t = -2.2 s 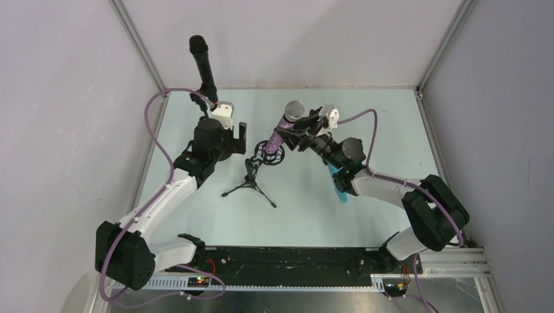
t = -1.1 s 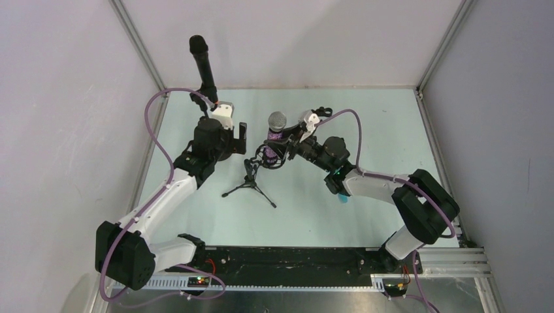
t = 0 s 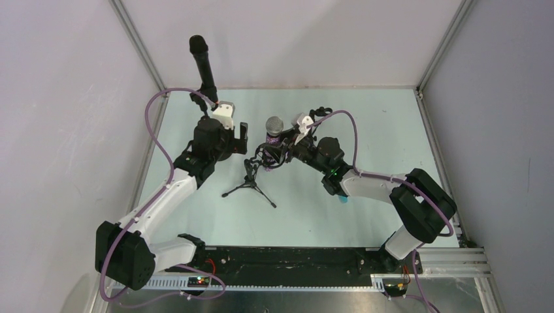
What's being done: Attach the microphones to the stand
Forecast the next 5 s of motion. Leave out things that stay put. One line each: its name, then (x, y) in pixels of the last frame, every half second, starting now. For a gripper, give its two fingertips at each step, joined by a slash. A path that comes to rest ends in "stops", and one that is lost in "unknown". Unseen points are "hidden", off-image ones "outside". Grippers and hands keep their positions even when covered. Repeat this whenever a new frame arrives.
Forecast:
purple glitter microphone: (273, 141) (272, 145) (272, 145) (272, 145) (272, 145) (272, 145) (269, 146) (262, 149) (240, 147) (228, 145) (220, 144)
black tripod stand with shock mount: (255, 173) (255, 173) (255, 173) (255, 173) (255, 173) (255, 173) (252, 174) (245, 176) (229, 178) (223, 179) (220, 181)
robot's left gripper: (221, 133)/(246, 137) (222, 133)/(246, 137) (222, 128)/(247, 133) (223, 121)/(248, 131) (238, 140)/(258, 155) (247, 156)/(263, 170) (248, 162)/(256, 168) (241, 164)/(248, 169) (222, 168)/(230, 171) (208, 166)/(224, 169) (186, 150)/(215, 153)
robot's right gripper: (262, 144)/(270, 135) (260, 145)/(274, 128) (264, 145)/(279, 127) (284, 158)/(300, 139) (305, 174)/(322, 160) (309, 179)/(327, 168) (310, 179)/(327, 169) (309, 180)/(327, 170) (309, 180)/(327, 170) stops

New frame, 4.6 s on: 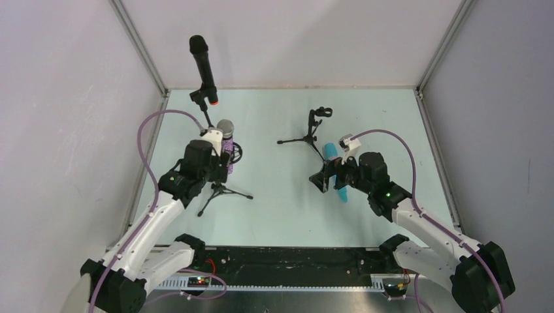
purple glitter microphone: (227, 144) (218, 144) stops
black tripod stand with ring clip: (310, 133) (310, 133) (310, 133) (310, 133) (310, 133) (310, 133) (310, 133) (309, 133) (305, 135) (301, 146) (297, 158)
robot's left gripper: (202, 164)/(224, 169) (183, 142)/(213, 144) (223, 85)/(250, 97) (277, 109)/(297, 121) (282, 109)/(302, 123) (275, 108)/(295, 122) stops
robot's right gripper: (310, 177)/(328, 168) (311, 176)/(329, 167) (312, 172)/(330, 165) (321, 160)/(338, 164) (322, 139)/(338, 145) (325, 118)/(337, 128) (320, 102)/(326, 111) (319, 106)/(320, 109) (314, 107)/(315, 110) (302, 122)/(303, 125) (302, 136)/(303, 138)

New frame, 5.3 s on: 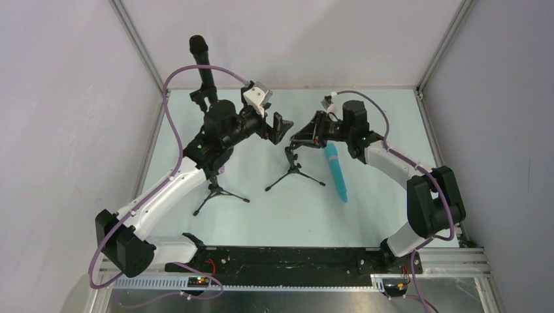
robot's right gripper: (291, 139)/(293, 140) (292, 143)/(294, 145) (298, 143)/(299, 145) (300, 136)/(310, 146) (305, 142)/(315, 151) (310, 145)/(313, 148) (310, 147)/(312, 149) stops

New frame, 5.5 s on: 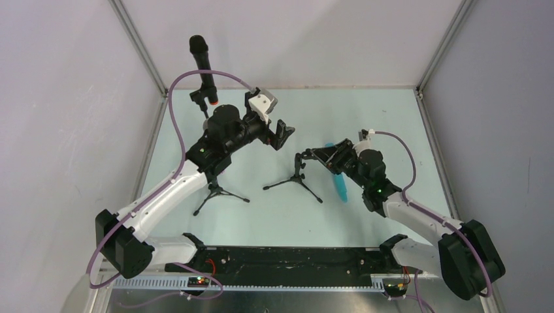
blue microphone: (336, 171) (336, 171) (336, 171) (336, 171) (336, 171) (335, 172) (340, 173) (344, 173) (344, 170) (347, 152) (359, 148)
robot's right gripper: (312, 151)/(315, 154) (321, 152)/(332, 162) (332, 148)/(343, 157) (332, 149)/(349, 158) (322, 159)/(340, 162) (329, 167)/(340, 168) (333, 167)/(345, 169) (337, 171)/(348, 172) (340, 171)/(347, 171) (342, 146)/(350, 147) (352, 146)/(360, 145)

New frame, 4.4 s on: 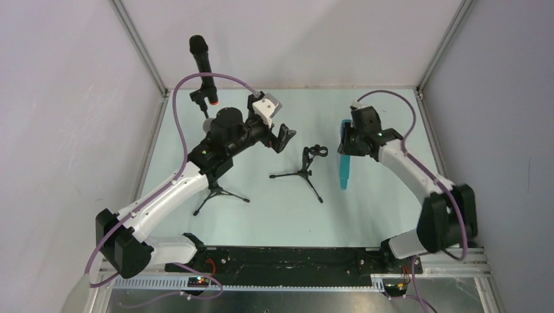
black tripod stand with ring clip: (305, 170) (305, 170) (305, 170) (305, 170) (305, 170) (305, 170) (305, 170) (305, 171) (304, 176) (303, 180) (302, 183)
blue microphone: (345, 153) (359, 147) (358, 156) (357, 165) (354, 163) (350, 162) (346, 159) (347, 159) stops
robot's left gripper: (276, 112)/(296, 131) (272, 112)/(293, 128) (260, 110)/(280, 115) (267, 109)/(285, 116) (280, 113)/(295, 130) (302, 140)/(305, 165) (308, 140)/(310, 165) (310, 143)/(312, 166) (312, 153)/(313, 162) (311, 163)/(312, 173) (309, 169)/(311, 179)
robot's right gripper: (341, 150)/(349, 151) (351, 144)/(359, 143) (354, 164)/(361, 162) (348, 165)/(355, 161) (345, 158)/(351, 154) (341, 164)/(347, 158) (338, 161)/(343, 154) (339, 161)/(345, 154) stops

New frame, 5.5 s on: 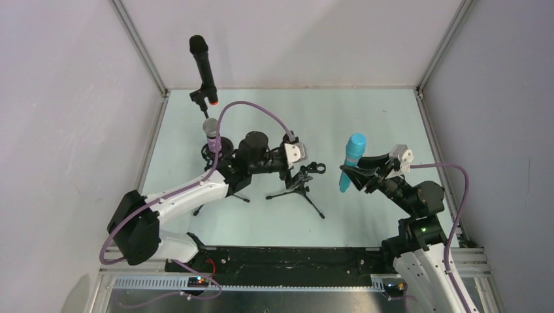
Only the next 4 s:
blue microphone: (351, 161) (351, 161) (348, 159) (346, 153) (337, 142) (332, 140) (326, 138) (321, 137) (321, 138)
robot's left gripper: (307, 151)/(313, 178) (308, 127)/(317, 152) (282, 96)/(301, 117) (264, 102)/(288, 110) (265, 115)/(290, 122) (273, 121)/(296, 132) (273, 123)/(296, 134) (275, 125)/(298, 137) (277, 126)/(299, 138)
robot's right gripper: (342, 163)/(348, 156) (341, 163)/(347, 156) (339, 162)/(345, 155) (337, 155)/(343, 149) (329, 143)/(334, 136) (323, 125)/(329, 116) (314, 132)/(319, 123) (313, 141)/(318, 133) (313, 142)/(318, 134)

